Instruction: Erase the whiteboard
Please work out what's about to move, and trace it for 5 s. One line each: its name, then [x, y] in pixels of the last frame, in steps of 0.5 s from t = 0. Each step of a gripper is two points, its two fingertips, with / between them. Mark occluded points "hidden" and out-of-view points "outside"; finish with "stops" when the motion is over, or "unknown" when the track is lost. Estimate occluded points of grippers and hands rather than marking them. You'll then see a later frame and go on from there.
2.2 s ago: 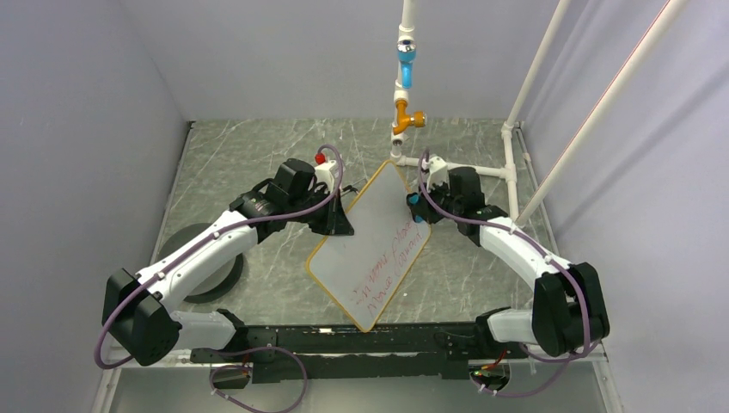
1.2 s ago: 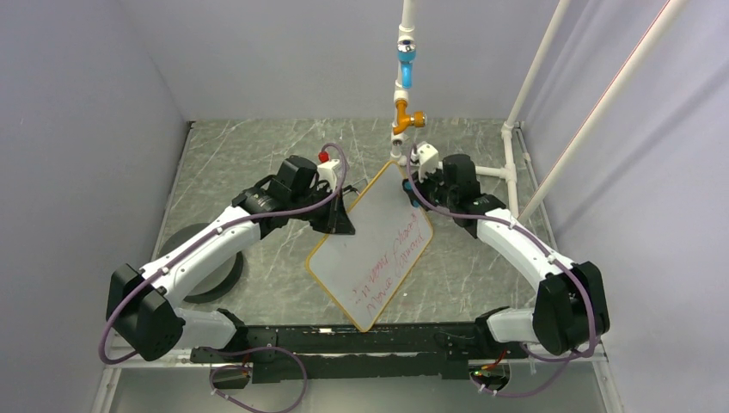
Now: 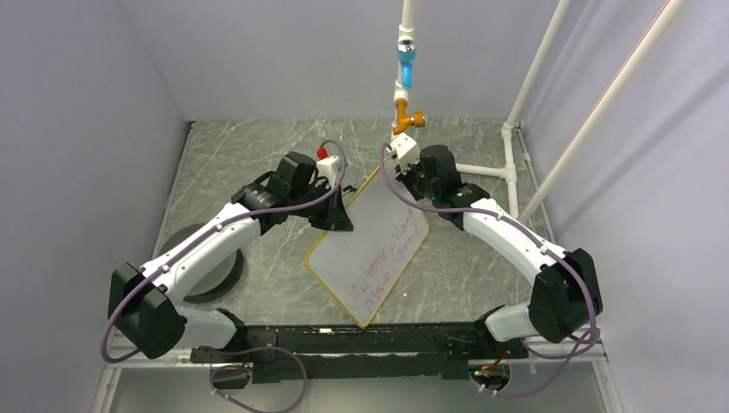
yellow-framed whiteboard: [370, 241] [370, 241] [369, 241] [369, 244] [369, 246] [373, 249] [371, 248] [371, 240] [370, 232] [370, 228] [369, 226]
blue eraser: [406, 183] [412, 215] [407, 190] [394, 200] [409, 201] [388, 176] [409, 184] hidden hidden hidden hidden
robot's left gripper: [352, 227]/[353, 227] [353, 227]/[353, 227] [351, 226]/[351, 226] [352, 230]/[352, 230] [352, 230]/[352, 231] [354, 231]/[354, 231] [352, 230]/[352, 230] [354, 208]/[355, 208] stops
robot's right gripper: [406, 179]/[408, 178] [413, 219]/[414, 218] [403, 191]/[405, 190] [395, 202]/[397, 201] [409, 201]/[410, 200] [386, 175]/[387, 174] [409, 184]/[410, 183] [367, 256]/[368, 255] [355, 246]/[355, 244] [358, 266]/[358, 264] [346, 274]/[346, 272]

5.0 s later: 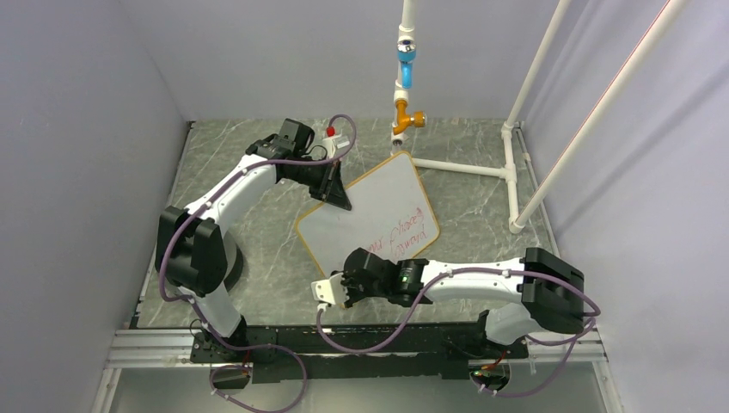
yellow-framed whiteboard: [369, 226] [368, 222] [365, 220] [363, 217] stops
robot's right gripper: [347, 276]/[346, 274] [349, 255]/[349, 253] [361, 265]/[361, 263] [348, 271]/[347, 269] [342, 262]/[342, 260] [354, 248]/[354, 246] [351, 246]/[351, 244] [368, 271]/[368, 269] [360, 263]/[360, 261] [361, 239]/[362, 237] [362, 245]/[362, 243]

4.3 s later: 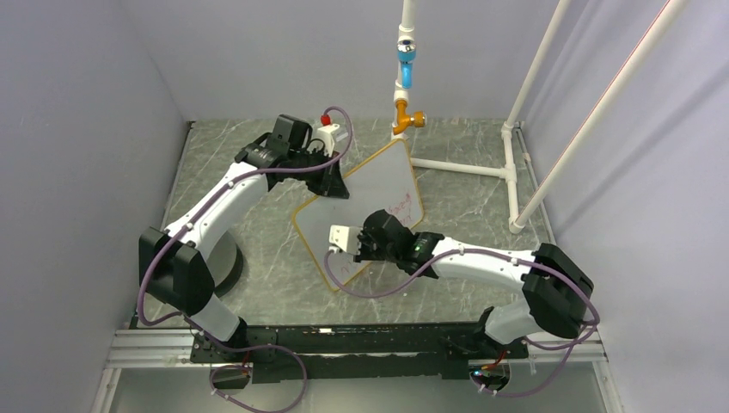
robot's right gripper: [363, 240]/[363, 238] [369, 249]/[369, 247] [358, 257]/[358, 255] [346, 257]/[346, 255] [362, 241]/[362, 239] [349, 261]/[349, 259] [365, 248]/[365, 246] [377, 229]/[377, 228] [377, 236]/[377, 234] [377, 249]/[377, 247] [369, 236]/[369, 234]

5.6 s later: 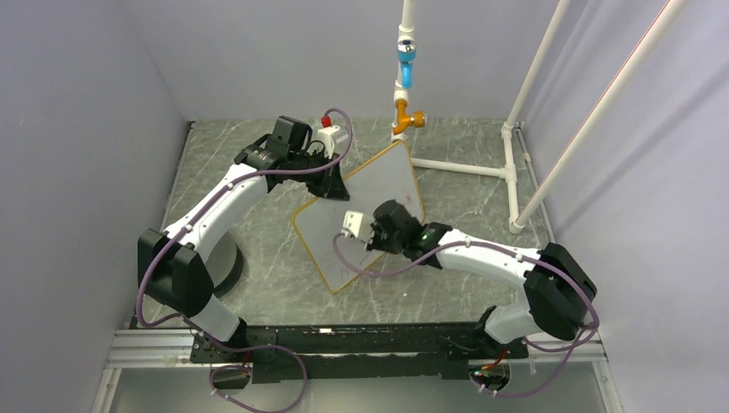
robot's right gripper: [380, 235]/[380, 234] [386, 225]/[387, 223] [376, 246]/[376, 244] [374, 244]/[374, 242] [379, 215]/[379, 213] [345, 261]/[345, 259] [377, 239]/[377, 237] [399, 224]/[400, 222] [392, 244]/[392, 242] [388, 243]/[388, 241] [405, 227]/[406, 225]

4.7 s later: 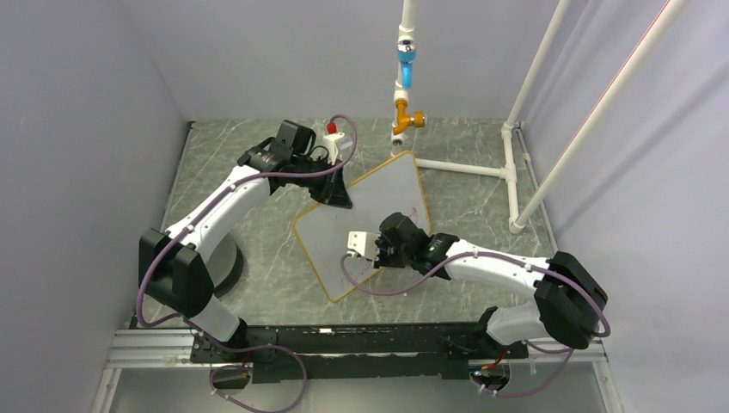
robot's right gripper: [384, 251]/[384, 249] [393, 239]/[394, 237] [412, 220]/[413, 218] [405, 225]/[405, 224] [391, 247]/[391, 245] [400, 239]/[401, 238] [413, 230]/[414, 228] [419, 230]/[420, 228] [415, 238]/[415, 236] [406, 242]/[407, 241] [404, 244]/[404, 243]

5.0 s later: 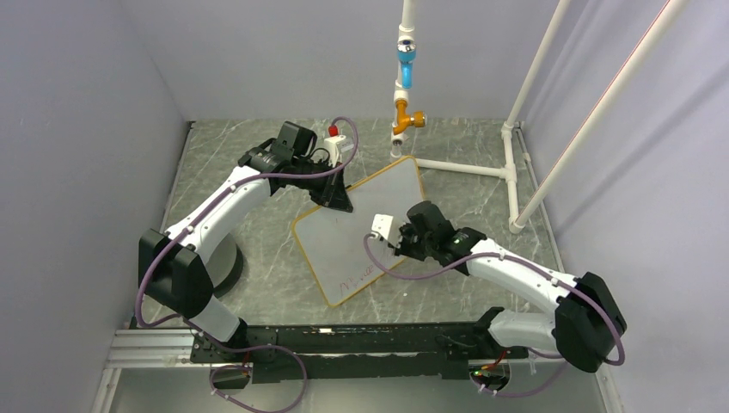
robot's right gripper: [404, 244]/[405, 242] [405, 237]/[406, 235] [411, 235]/[411, 234] [410, 237]/[410, 236] [414, 234]/[415, 233] [427, 224]/[428, 222] [423, 215]/[424, 214] [422, 218]/[423, 217] [419, 226]/[420, 225] [419, 246]/[420, 244] [422, 216]/[423, 214]

